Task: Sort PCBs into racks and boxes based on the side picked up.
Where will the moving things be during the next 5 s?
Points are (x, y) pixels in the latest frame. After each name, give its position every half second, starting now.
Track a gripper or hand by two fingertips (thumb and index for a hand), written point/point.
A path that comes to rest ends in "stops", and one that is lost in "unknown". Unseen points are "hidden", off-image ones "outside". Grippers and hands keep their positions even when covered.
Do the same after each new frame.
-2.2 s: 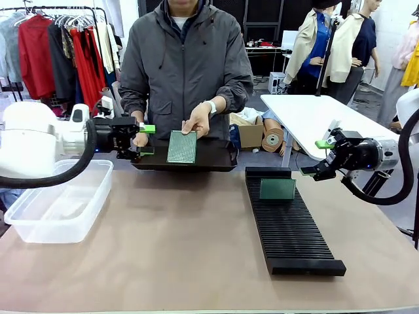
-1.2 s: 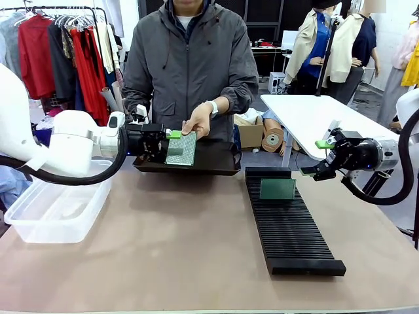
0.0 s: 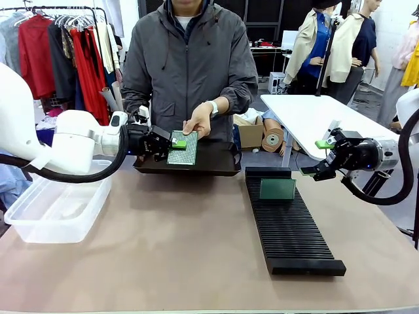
green circuit board: (183, 148) (182, 148) (183, 148) (182, 148) (176, 145) (169, 141) (161, 137) (126, 143) (95, 153) (75, 168) (71, 182)
hand on the left: (143, 153)/(140, 159) (144, 154)/(141, 160) (145, 154)/(142, 161) (145, 154)/(142, 161) (142, 153)/(139, 161) (138, 153)/(135, 160) (134, 152)/(131, 160) (135, 152)/(133, 160) (136, 153)/(132, 160) (140, 154)/(135, 159) (142, 154)/(137, 159)
hand on the right: (185, 133)/(191, 137) (185, 135)/(191, 138) (185, 135)/(192, 138) (197, 133)/(198, 141) (208, 138)/(209, 147) (219, 145)/(220, 152) (230, 152)/(232, 158) (231, 154)/(233, 159) (234, 156)/(236, 161) (238, 157)/(240, 163) (241, 159)/(242, 163)
robot's left gripper: (190, 144)/(190, 148) (190, 147)/(190, 147) (191, 147)/(191, 148) (191, 147)/(191, 148) (191, 147)/(191, 148) (187, 146)/(187, 147) (172, 137)/(172, 138) (132, 142)/(132, 142) (100, 153)/(100, 153) (72, 171)/(72, 172) (74, 185)/(74, 185)

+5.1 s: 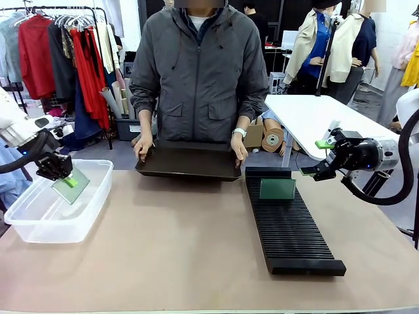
green circuit board: (71, 184) (75, 192) (79, 198) (79, 202) (78, 208) stops
robot's left gripper: (75, 186)/(74, 186) (81, 195)/(80, 195) (85, 200)/(85, 200) (88, 196)/(80, 200) (89, 187)/(72, 194) (85, 174)/(65, 181) (84, 178)/(65, 184) (85, 177)/(66, 184) (84, 150)/(73, 170) (83, 126)/(81, 151) (81, 128)/(82, 154)

